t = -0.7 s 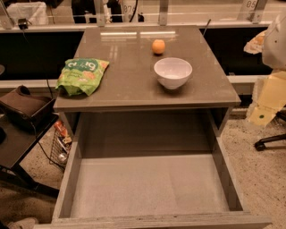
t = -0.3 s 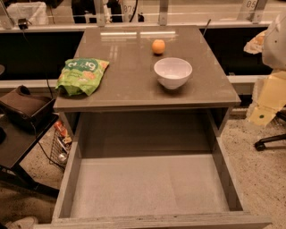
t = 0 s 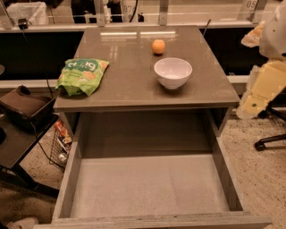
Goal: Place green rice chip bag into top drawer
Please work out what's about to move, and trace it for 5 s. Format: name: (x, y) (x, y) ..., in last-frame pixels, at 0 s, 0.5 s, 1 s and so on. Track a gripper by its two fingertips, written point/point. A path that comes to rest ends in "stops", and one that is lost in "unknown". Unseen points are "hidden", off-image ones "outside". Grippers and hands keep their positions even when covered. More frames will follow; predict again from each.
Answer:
robot gripper with yellow fingers: (241, 115)/(242, 42) (197, 74)/(202, 47) (171, 54)/(177, 44) (150, 47)/(156, 38) (123, 47)/(130, 38) (94, 51)/(102, 42) (76, 64)/(84, 53) (67, 77)/(76, 63) (59, 82)/(71, 65) (57, 83)/(68, 67) (60, 81)/(67, 69)

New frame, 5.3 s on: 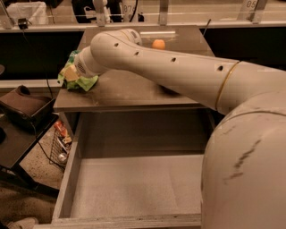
green rice chip bag: (79, 72) (81, 70) (89, 66) (99, 66) (118, 101) (153, 134) (159, 136) (148, 139) (136, 152) stops
robot gripper with yellow fingers: (64, 76)/(67, 71) (67, 74)/(70, 70) (77, 69)/(80, 65) (85, 70)/(89, 65) (102, 108)/(106, 103) (137, 143)/(140, 137) (145, 143)/(148, 138) (136, 145)/(139, 140) (127, 157)/(130, 152) stops

